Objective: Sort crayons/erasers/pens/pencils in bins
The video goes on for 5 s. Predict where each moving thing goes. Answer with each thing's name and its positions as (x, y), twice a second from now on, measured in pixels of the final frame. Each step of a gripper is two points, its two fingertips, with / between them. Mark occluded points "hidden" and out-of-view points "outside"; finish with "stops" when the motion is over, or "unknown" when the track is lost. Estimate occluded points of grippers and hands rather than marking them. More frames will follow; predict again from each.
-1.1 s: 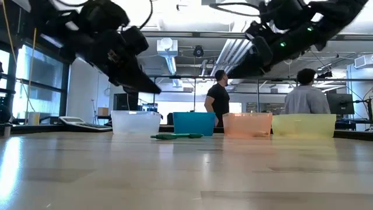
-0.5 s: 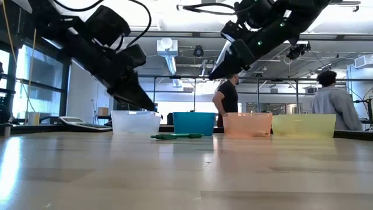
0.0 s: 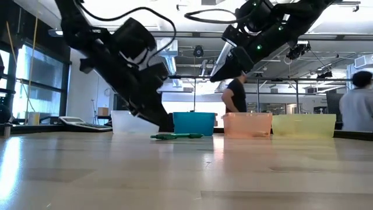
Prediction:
green pen: (177, 136) (178, 136) (167, 132) (154, 107) (143, 99) (133, 110) (134, 125) (135, 130) stops
robot's left gripper: (168, 127)/(171, 127) (163, 142)/(164, 143) (153, 135)/(153, 135) (140, 108)/(140, 108) (124, 88)/(125, 88) (132, 110)/(133, 109) (134, 115)/(136, 115) (134, 104)/(138, 104) (146, 81)/(147, 80) (150, 71)/(150, 71) (144, 57)/(144, 57)
robot's right gripper: (211, 81)/(211, 81) (212, 83)/(212, 83) (212, 83)/(212, 83) (212, 83)/(212, 83) (212, 83)/(212, 83) (213, 85)/(213, 85) (213, 85)/(213, 85) (213, 85)/(213, 85) (212, 83)/(212, 83) (222, 81)/(222, 81) (254, 59)/(254, 59)

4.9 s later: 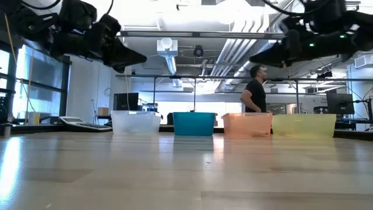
robot's left gripper: (146, 60)/(146, 60) (138, 55)/(138, 55) (124, 50)/(124, 50) (119, 51)/(119, 51) (112, 57)/(112, 57) (102, 56)/(102, 56) (103, 60)/(103, 60) stops
robot's right gripper: (248, 61)/(248, 61) (271, 56)/(271, 56) (278, 50)/(278, 50) (277, 57)/(277, 57) (282, 63)/(282, 63) (282, 68)/(282, 68) stops

